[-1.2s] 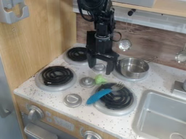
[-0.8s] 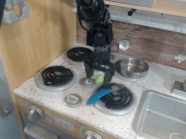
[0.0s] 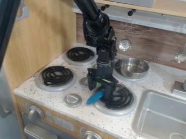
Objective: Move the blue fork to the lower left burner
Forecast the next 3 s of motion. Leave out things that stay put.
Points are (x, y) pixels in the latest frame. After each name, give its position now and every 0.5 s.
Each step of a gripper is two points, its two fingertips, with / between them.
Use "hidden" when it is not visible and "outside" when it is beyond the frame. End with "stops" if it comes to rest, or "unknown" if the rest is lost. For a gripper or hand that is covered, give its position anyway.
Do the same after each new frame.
blue-handled fork: (105, 93) (105, 93) (103, 86) (95, 77) (63, 69) (59, 72) (59, 73)
black robot gripper: (91, 90)/(107, 99) (97, 91)/(109, 98) (99, 85)/(107, 89) (93, 76)/(99, 79) (61, 67)/(68, 69) (57, 71)/(64, 73) (56, 72)/(63, 75)

